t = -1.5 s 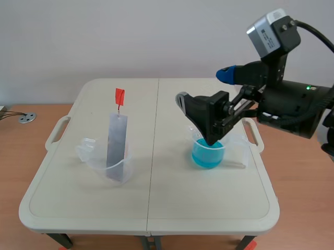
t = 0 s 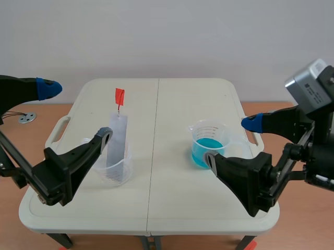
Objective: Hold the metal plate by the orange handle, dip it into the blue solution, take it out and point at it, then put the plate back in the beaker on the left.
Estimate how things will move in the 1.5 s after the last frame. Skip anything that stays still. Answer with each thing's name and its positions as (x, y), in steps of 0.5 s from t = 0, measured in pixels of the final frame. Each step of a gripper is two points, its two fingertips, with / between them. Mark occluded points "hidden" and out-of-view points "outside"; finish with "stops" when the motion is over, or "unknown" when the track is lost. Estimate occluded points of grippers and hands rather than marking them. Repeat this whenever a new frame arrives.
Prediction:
robot's left gripper: (57, 91)/(103, 127) (57, 92)/(103, 128) (48, 89)/(96, 123) (47, 89)/(96, 122)
robot's right gripper: (211, 155)/(245, 126) (211, 155)/(245, 126) (212, 162)/(245, 132) (212, 162)/(245, 132)

